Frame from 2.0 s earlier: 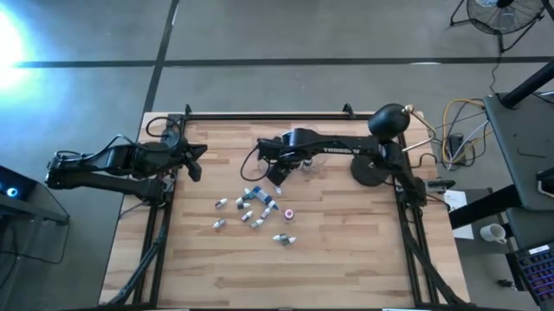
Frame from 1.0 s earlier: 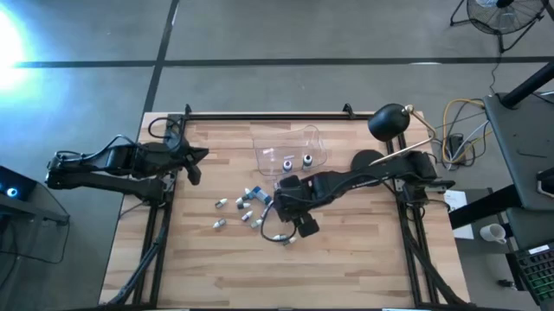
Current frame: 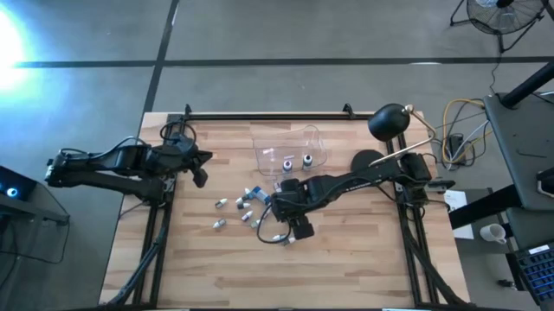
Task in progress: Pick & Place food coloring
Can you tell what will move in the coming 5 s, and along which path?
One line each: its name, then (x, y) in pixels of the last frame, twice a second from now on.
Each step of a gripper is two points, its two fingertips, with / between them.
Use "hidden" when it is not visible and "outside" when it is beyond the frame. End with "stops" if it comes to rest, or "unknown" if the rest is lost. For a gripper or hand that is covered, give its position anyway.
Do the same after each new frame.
large pink food coloring bottle: hidden hidden (269, 134) hidden hidden hidden (278, 150) stops
robot's left gripper: (212, 153)/(212, 153) (212, 153)/(212, 153) (212, 153)/(212, 153) (212, 153)/(212, 153) (212, 153)/(212, 153) (219, 159)/(219, 159) (245, 185)/(245, 185) (270, 179)/(270, 179) (273, 175)/(273, 175) (274, 195)/(270, 203) (279, 200)/(273, 206)
robot's right gripper: (290, 219)/(288, 209) (288, 213)/(288, 209) (272, 143)/(275, 138) (280, 141)/(282, 138) (275, 149)/(280, 143) (281, 154)/(285, 143) (311, 185)/(316, 173) (327, 195)/(334, 184) (328, 190)/(334, 178) stops

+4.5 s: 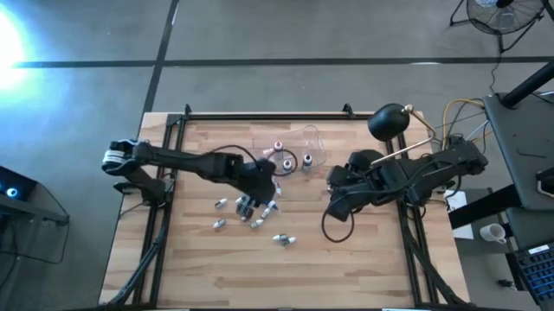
large blue food coloring bottle: (264, 198) hidden hidden hidden hidden (270, 144) (268, 153) (269, 159) (266, 162) (264, 166) (265, 168)
robot's left gripper: (274, 195)/(270, 203) (279, 200)/(273, 206) (279, 202)/(274, 208) (276, 198)/(273, 202) (287, 162)/(288, 168) (271, 135)/(273, 139) (271, 146)/(273, 150) (272, 151)/(275, 156) (268, 156)/(271, 161) (265, 161)/(267, 166) (269, 163)/(271, 168)
robot's right gripper: (329, 190)/(335, 177) (331, 189)/(337, 177) (332, 190)/(338, 178) (332, 190)/(338, 179) (332, 177)/(338, 168) (332, 167)/(339, 159) (332, 165)/(339, 157) (332, 165)/(339, 158) (333, 165)/(340, 157) stops

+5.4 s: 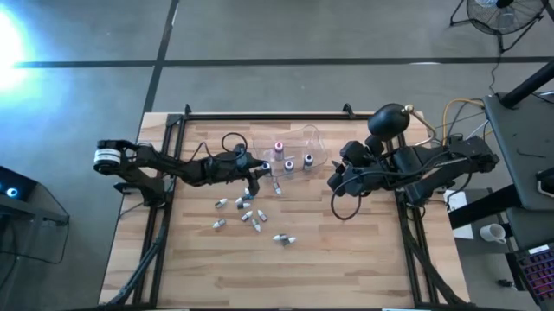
large blue food coloring bottle: (267, 169) (268, 169) (283, 164) stops
robot's left gripper: (269, 163)/(271, 169) (270, 162)/(272, 168) (269, 160)/(273, 168) (273, 159)/(276, 167) (278, 164)/(281, 172) (277, 155)/(281, 163) (292, 121)/(296, 129) (298, 136)/(302, 144) (289, 144)/(293, 151) (292, 142)/(297, 149) (288, 148)/(292, 155)
robot's right gripper: (334, 160)/(341, 153) (334, 160)/(341, 153) (334, 161)/(341, 153) (334, 159)/(341, 153) (334, 157)/(342, 151) (334, 157)/(342, 151) (337, 155)/(346, 150) (344, 157)/(353, 153) (347, 164)/(355, 161) stops

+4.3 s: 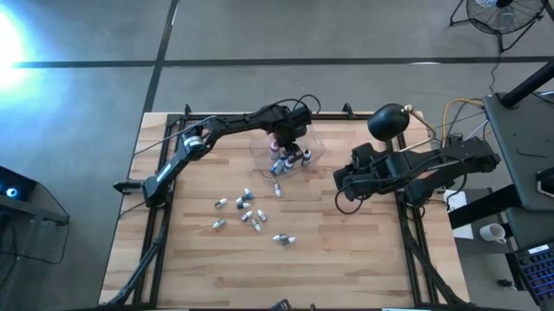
large purple food coloring bottle: (288, 167) (288, 167) (287, 168) (286, 169) (285, 169) (284, 169) (284, 169) (284, 169) (283, 170) (280, 172) (278, 173)
robot's left gripper: (289, 144)/(293, 151) (291, 145)/(296, 152) (289, 147)/(294, 154) (289, 149)/(293, 156) (288, 151)/(292, 157) (285, 152)/(290, 159) (287, 153)/(290, 157) (289, 155)/(289, 155) (288, 156)/(289, 157) (285, 157)/(288, 163) (280, 159)/(283, 165)

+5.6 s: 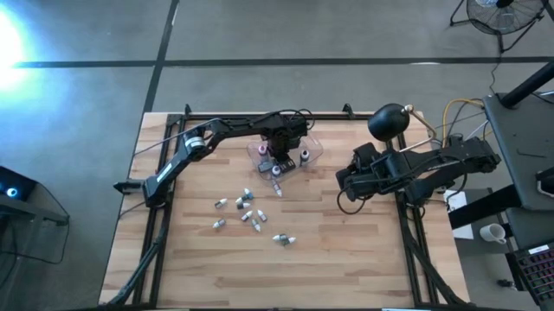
large blue food coloring bottle: (271, 164) (273, 149) (274, 134) (269, 124) (237, 137) (219, 146) (217, 148) (217, 149) (221, 153) (229, 156) (238, 159)
robot's left gripper: (279, 160)/(280, 164) (285, 153)/(286, 156) (295, 125)/(297, 128) (266, 112)/(270, 115) (228, 128)/(233, 128) (219, 142)/(223, 142) (218, 145)/(222, 145) (215, 145)/(222, 144) (223, 145)/(231, 146) (222, 171)/(229, 174) (231, 170)/(233, 178)
robot's right gripper: (351, 165)/(360, 161) (351, 164)/(360, 160) (351, 162)/(360, 158) (354, 153)/(363, 149) stops

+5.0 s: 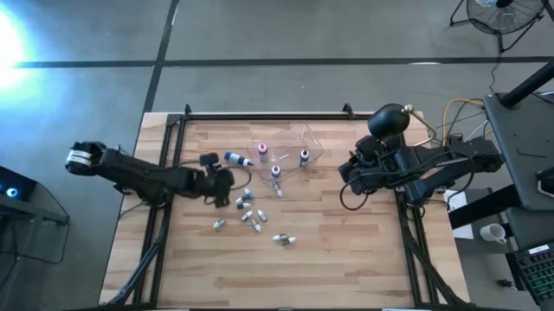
large blue food coloring bottle: (238, 159) (238, 159) (240, 158) (234, 162) (229, 170) (230, 175) (230, 175) (230, 175) (233, 165) (257, 143) (272, 148)
robot's left gripper: (231, 170)/(233, 178) (240, 158)/(241, 166) (246, 153)/(246, 161) (240, 159)/(240, 166) (237, 167)/(240, 173) (243, 172)/(243, 180) (244, 169)/(244, 176) (243, 172)/(243, 178) (246, 159)/(247, 164) (265, 131)/(268, 135) (275, 136)/(278, 139)

